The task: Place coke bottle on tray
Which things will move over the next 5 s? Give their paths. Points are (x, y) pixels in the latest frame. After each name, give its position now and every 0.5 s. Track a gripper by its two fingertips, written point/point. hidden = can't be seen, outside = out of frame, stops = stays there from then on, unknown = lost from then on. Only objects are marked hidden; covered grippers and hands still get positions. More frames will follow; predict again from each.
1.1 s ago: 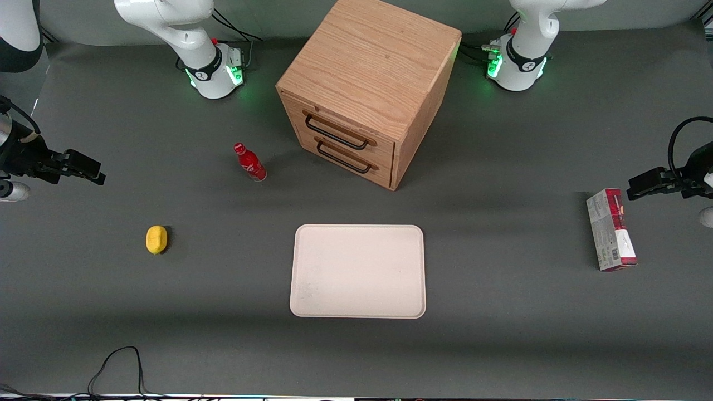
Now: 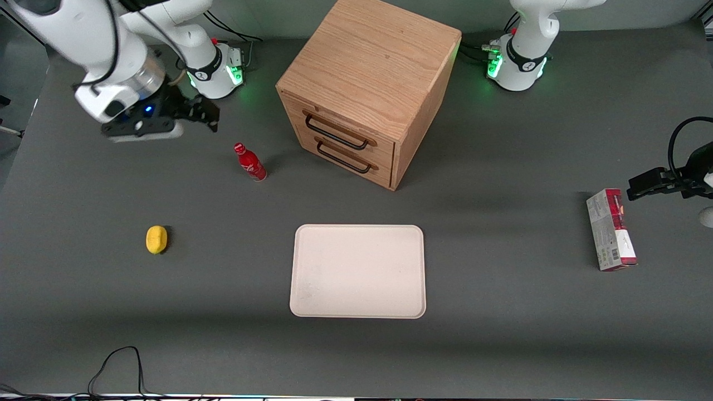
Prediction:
red coke bottle: (251, 163) (251, 163) (251, 163) (251, 163) (251, 163) (251, 163) (251, 163) (245, 161) (219, 141) (217, 156) (258, 201)
gripper: (175, 132)/(214, 129) (182, 108)/(219, 104) (200, 122)/(235, 118) (218, 144)/(249, 141) (224, 150)/(254, 148) (227, 152)/(256, 151) (237, 154)/(248, 153) (234, 153)/(245, 152) (198, 122)/(212, 121) (193, 130)/(209, 129) (242, 203)/(258, 201)

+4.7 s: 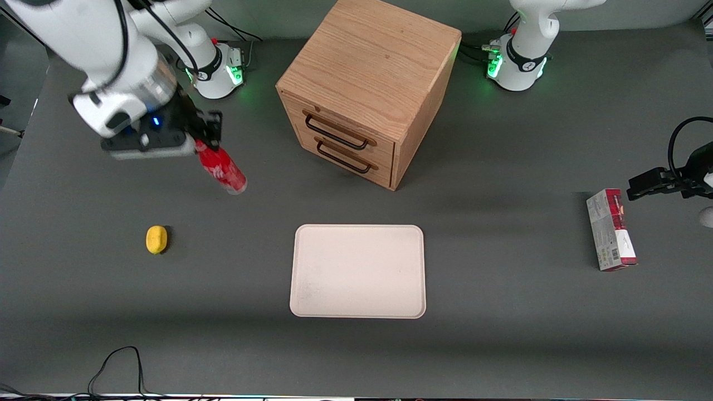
red coke bottle: (221, 167) (274, 216) (300, 251) (306, 277) (309, 287) stops
gripper: (201, 153)/(218, 152) (262, 214)/(278, 212) (288, 249)/(303, 247) (298, 275)/(312, 274) (296, 277)/(309, 276) (290, 279)/(314, 276) (270, 266)/(309, 260) (228, 211)/(274, 205) (132, 199)/(177, 195) (75, 178)/(117, 177) (67, 173)/(109, 173)

